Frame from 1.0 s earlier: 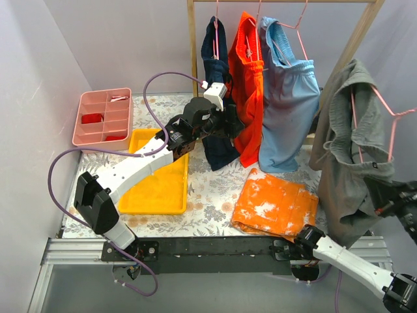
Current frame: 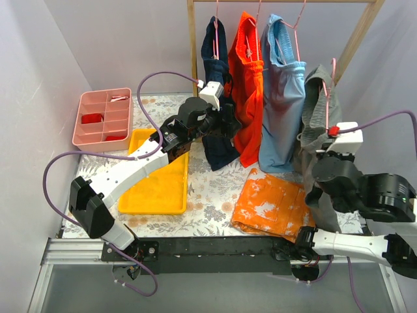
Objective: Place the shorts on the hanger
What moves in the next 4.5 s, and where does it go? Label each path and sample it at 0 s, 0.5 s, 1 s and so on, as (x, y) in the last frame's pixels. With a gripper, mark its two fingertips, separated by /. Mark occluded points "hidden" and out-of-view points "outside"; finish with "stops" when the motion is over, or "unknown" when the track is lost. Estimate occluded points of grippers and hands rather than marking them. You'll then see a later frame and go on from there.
grey shorts: (319, 147) (318, 144) (317, 137) (322, 123) (324, 94) (320, 92) (317, 100) stops
pink wire hanger: (327, 104) (319, 90) (325, 74) (337, 57) (341, 33) (337, 31) (334, 37) stops
robot's left gripper: (224, 121)/(241, 125) (224, 121)/(241, 125) (223, 123)/(239, 127) (215, 142)/(231, 146) (214, 148)/(228, 153) (214, 148)/(229, 152) (213, 147)/(229, 152) (206, 145)/(226, 151) (192, 160)/(214, 164) (185, 174)/(207, 175)
robot's right gripper: (321, 153)/(321, 153) (320, 142)/(320, 142) (325, 125)/(325, 125) (335, 109)/(335, 109) (339, 79)/(339, 79) (334, 75)/(334, 75) (329, 77)/(333, 78) (324, 92)/(348, 96) (241, 160)/(260, 154) (230, 173)/(248, 166)

